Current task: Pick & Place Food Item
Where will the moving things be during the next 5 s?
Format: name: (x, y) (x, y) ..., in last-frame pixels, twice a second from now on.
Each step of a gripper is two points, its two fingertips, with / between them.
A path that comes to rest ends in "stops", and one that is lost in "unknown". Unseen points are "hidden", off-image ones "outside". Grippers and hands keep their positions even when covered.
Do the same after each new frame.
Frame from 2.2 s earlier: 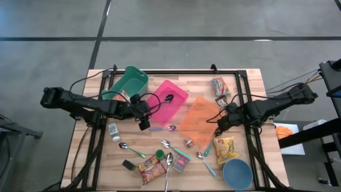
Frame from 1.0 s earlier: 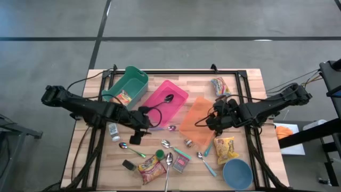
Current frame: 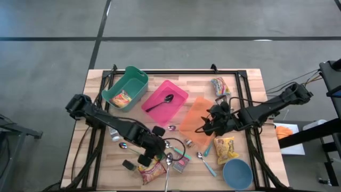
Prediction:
green-capped spice bottle: (159, 156) hidden hidden hidden hidden hidden hidden hidden (162, 138) (165, 132) (167, 127)
robot's left gripper: (161, 146)/(158, 153) (158, 144)/(156, 157) (160, 144)/(159, 159) (161, 144)/(160, 159) (162, 147)/(161, 162) (163, 152)/(163, 159) (163, 152)/(163, 159) (161, 146)/(162, 154) (160, 132)/(162, 140) (164, 118)/(168, 124) (164, 118)/(167, 125)
robot's right gripper: (201, 118)/(206, 111) (200, 122)/(205, 115) (200, 122)/(205, 115) (200, 122)/(205, 115) (200, 122)/(204, 115) (200, 122)/(204, 115) (199, 123)/(203, 116) (195, 125)/(199, 118) (189, 132)/(191, 124) (175, 134)/(178, 125) (167, 136)/(170, 127)

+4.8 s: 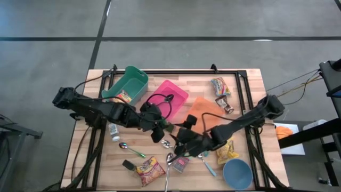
green-capped spice bottle: (167, 127) (167, 127) (166, 128) (166, 129) (168, 128) (170, 128) (171, 128) (170, 128) (169, 129) (168, 136) (165, 145)
robot's left gripper: (164, 118)/(168, 124) (165, 119)/(168, 125) (165, 120)/(168, 126) (165, 119)/(168, 126) (166, 120)/(169, 126) (168, 121)/(170, 128) (168, 122)/(171, 128) (167, 120)/(171, 133) (159, 124)/(161, 141) (162, 132)/(162, 149) (163, 138)/(159, 156)
robot's right gripper: (169, 134)/(173, 126) (168, 133)/(172, 124) (168, 134)/(173, 125) (169, 138)/(172, 128) (168, 137)/(175, 123) (168, 134)/(176, 121) (170, 131)/(174, 124) (170, 130)/(173, 124) (168, 134)/(172, 127) (169, 144)/(172, 136) (165, 150)/(167, 141)

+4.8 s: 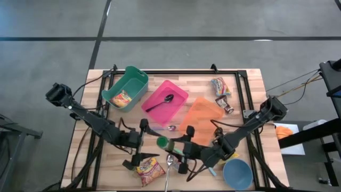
green-capped spice bottle: (166, 144) (164, 146) (163, 145) (163, 146) (161, 146) (161, 146) (162, 145) (162, 144) (162, 144) (165, 142) (171, 134)
robot's left gripper: (163, 137)/(159, 156) (164, 137)/(160, 155) (169, 140)/(166, 158) (169, 145)/(167, 154) (163, 145)/(163, 153) (163, 144)/(162, 152) (164, 143)/(164, 151) (165, 142)/(164, 150) (165, 143)/(164, 151) (165, 143)/(164, 151) (161, 139)/(161, 154)
robot's right gripper: (166, 150)/(168, 141) (164, 152)/(166, 143) (164, 151)/(165, 142) (164, 153)/(165, 143) (167, 157)/(169, 142) (164, 151)/(166, 136) (162, 153)/(163, 137) (161, 149)/(162, 134) (159, 149)/(160, 138) (159, 147)/(160, 139) (167, 136)/(169, 129)

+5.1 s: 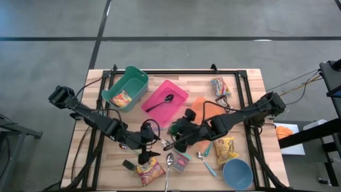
green-capped spice bottle: (174, 130) (189, 124) (191, 122) (186, 124) stops
robot's left gripper: (160, 139)/(160, 154) (155, 141)/(156, 155) (151, 137)/(151, 151) stops
robot's right gripper: (171, 132)/(173, 125) (189, 124)/(192, 118) (188, 119)/(192, 114) (182, 123)/(186, 118) (182, 125)/(186, 120) (182, 126)/(185, 121) (181, 128)/(186, 120) (180, 128)/(187, 119) (187, 123)/(194, 114) (201, 104)/(211, 99) (211, 91)/(218, 89)

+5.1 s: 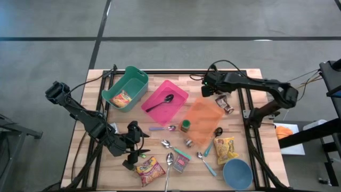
small blue snack bag: (220, 86) (220, 86) (220, 87) (220, 88) (220, 93) (221, 96) (222, 95) (223, 96) (225, 99) stops
robot's right gripper: (212, 91)/(219, 89) (214, 94)/(221, 92) (217, 93)/(221, 92) (220, 93)/(220, 93) (218, 94)/(218, 94) (216, 96)/(216, 96) (219, 89)/(219, 89) (223, 85)/(223, 85) (227, 92)/(227, 92) (226, 101)/(229, 99) (223, 101)/(233, 98)

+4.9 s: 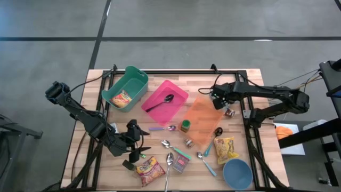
small blue snack bag: (225, 99) (225, 98) (224, 98) (223, 98) (222, 98) (218, 93) (208, 99) (196, 107) (185, 113) (174, 118) (172, 120)
robot's left gripper: (150, 134)/(151, 147) (150, 134)/(151, 147) (150, 134)/(151, 147) (150, 134)/(151, 147) (150, 134)/(151, 147) (150, 132)/(153, 144) (152, 125)/(157, 135) (159, 120)/(165, 128) (166, 123)/(170, 132) (167, 124)/(170, 132) (168, 128)/(169, 130)
robot's right gripper: (223, 102)/(231, 98) (223, 103)/(233, 101) (226, 102)/(229, 101) (228, 101)/(228, 101) (229, 99)/(229, 99) (226, 94)/(226, 94) (216, 101)/(216, 101) (195, 113)/(195, 113) (179, 118)/(179, 118) stops

